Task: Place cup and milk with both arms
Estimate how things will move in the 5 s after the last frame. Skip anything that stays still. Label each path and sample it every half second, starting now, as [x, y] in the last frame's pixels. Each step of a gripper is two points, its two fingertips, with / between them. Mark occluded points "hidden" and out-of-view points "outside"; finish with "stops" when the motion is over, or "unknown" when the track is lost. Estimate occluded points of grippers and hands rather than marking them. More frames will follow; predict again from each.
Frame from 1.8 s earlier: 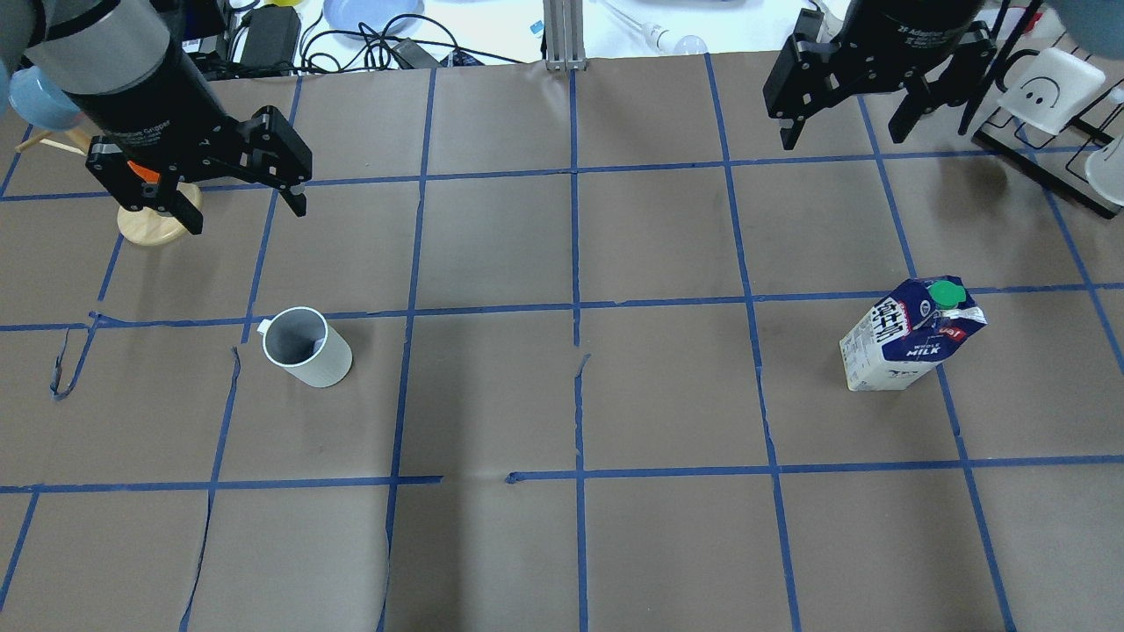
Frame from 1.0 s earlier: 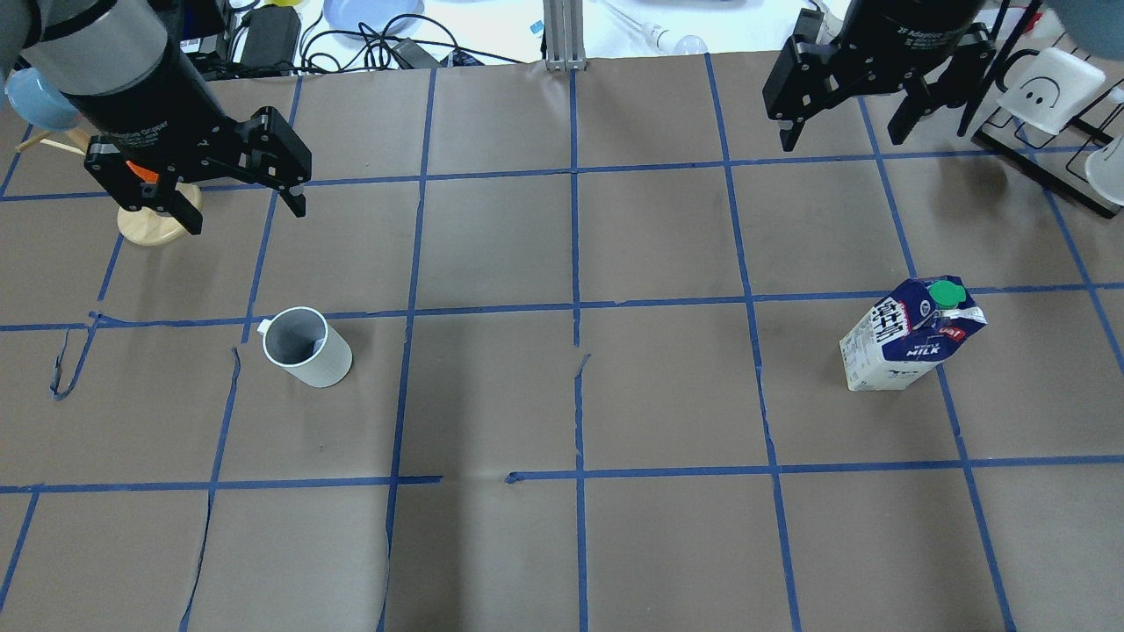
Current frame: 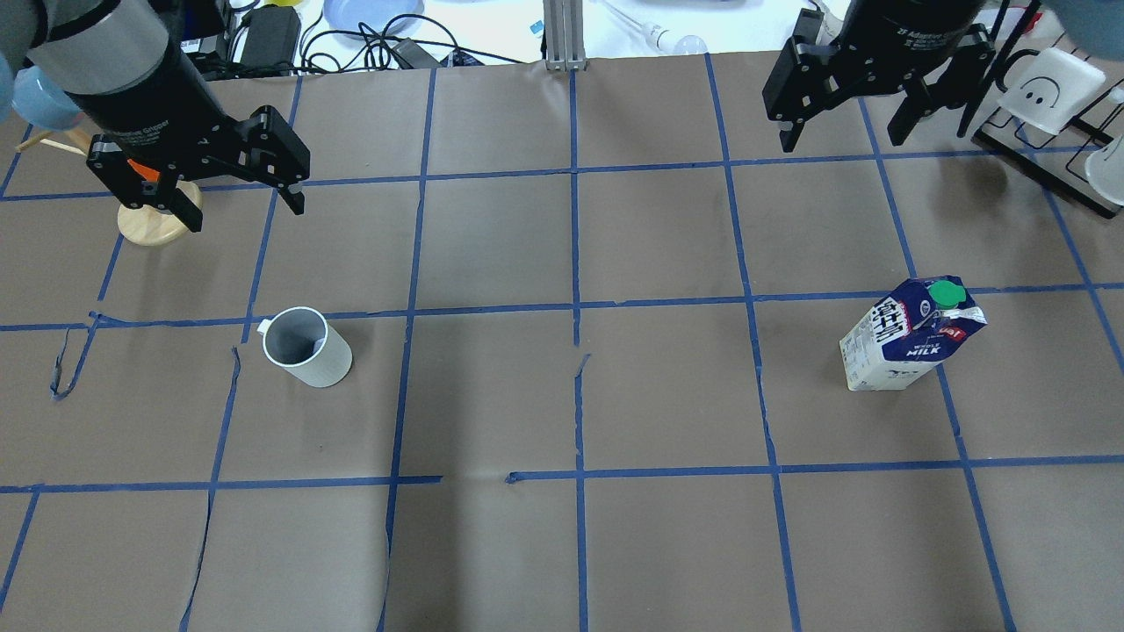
white mug: [307, 348] [307, 348] [307, 348] [307, 348] [307, 348] [307, 348] [307, 348] [308, 338] [309, 326] [325, 281] [397, 241]
robot's left gripper: [203, 224]/[297, 207] [203, 225]/[297, 208] [209, 227]/[302, 209] [204, 231]/[296, 213] [191, 280]/[272, 256] [230, 325]/[299, 304] [238, 349]/[304, 330] [250, 364]/[310, 347] [281, 349]/[288, 347] [290, 295]/[293, 294] [365, 252]/[368, 250]

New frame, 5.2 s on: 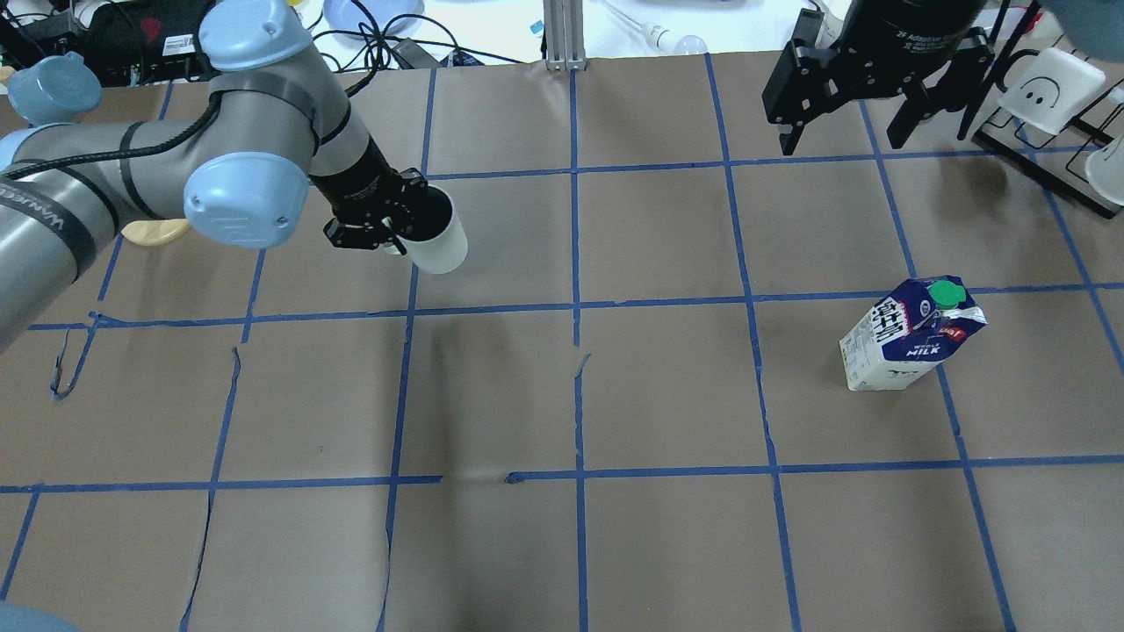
white mug: [430, 230] [491, 220] [536, 216] [562, 217] stops
blue and white milk carton with green cap: [908, 335] [908, 335] [908, 335] [908, 335] [908, 335] [908, 335] [908, 335] [908, 335] [908, 335] [908, 327] [864, 293]
robot's left gripper: [399, 248]/[402, 246] [474, 232]/[476, 231] [521, 223]/[523, 221] [547, 233]/[549, 231] [541, 239]/[559, 225] [497, 221]/[552, 186] [412, 154]/[484, 133] [352, 163]/[430, 144] [275, 203]/[359, 182] [237, 231]/[325, 213] [228, 238]/[318, 222]
robot's right gripper: [788, 147]/[888, 141] [788, 147]/[888, 141] [788, 147]/[887, 141] [789, 147]/[888, 141] [788, 147]/[887, 142] [802, 153]/[894, 146] [878, 218]/[960, 214] [887, 286]/[964, 281] [895, 302]/[961, 297] [909, 299]/[942, 296] [873, 257]/[901, 256]

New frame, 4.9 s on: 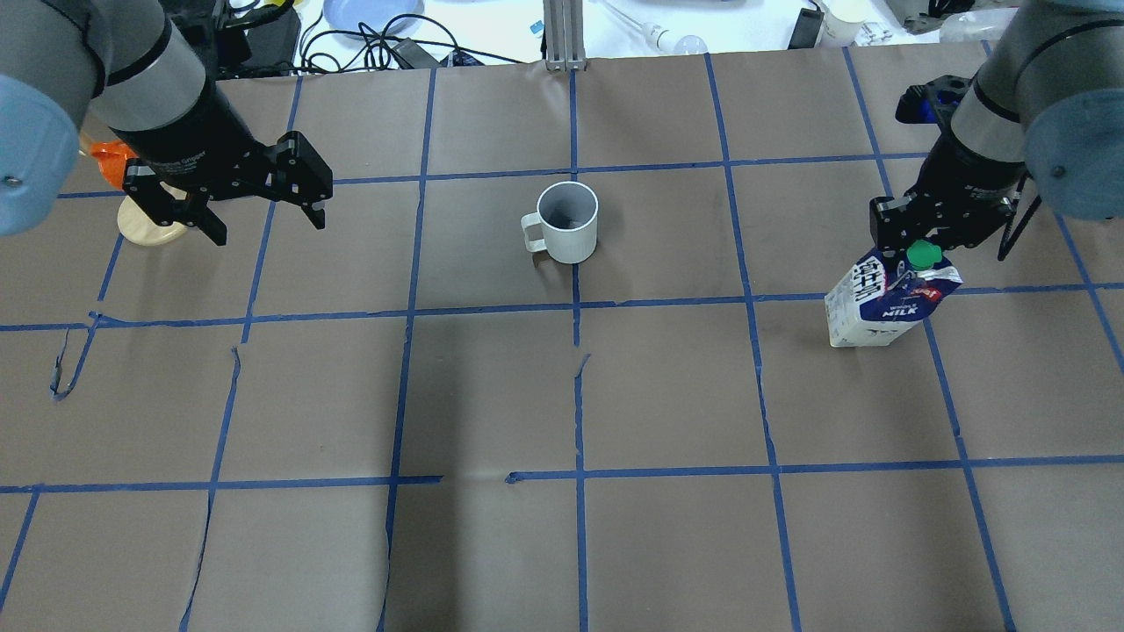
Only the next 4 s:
blue and white milk carton with green cap: [889, 297] [759, 276] [675, 253] [650, 209] [640, 211] stops
robot's left gripper: [228, 238]/[318, 222] [229, 238]/[319, 222] [225, 237]/[314, 220] [223, 236]/[313, 219] [223, 236]/[312, 218] [222, 232]/[312, 215] [229, 210]/[317, 194] [238, 206]/[327, 192] [237, 207]/[327, 192]
robot's right gripper: [888, 265]/[916, 264] [758, 241]/[786, 240] [662, 220]/[689, 219] [637, 172]/[662, 171] [629, 177]/[652, 176] [623, 181]/[647, 181] [618, 170]/[667, 168] [656, 196]/[736, 187] [699, 226]/[786, 218]

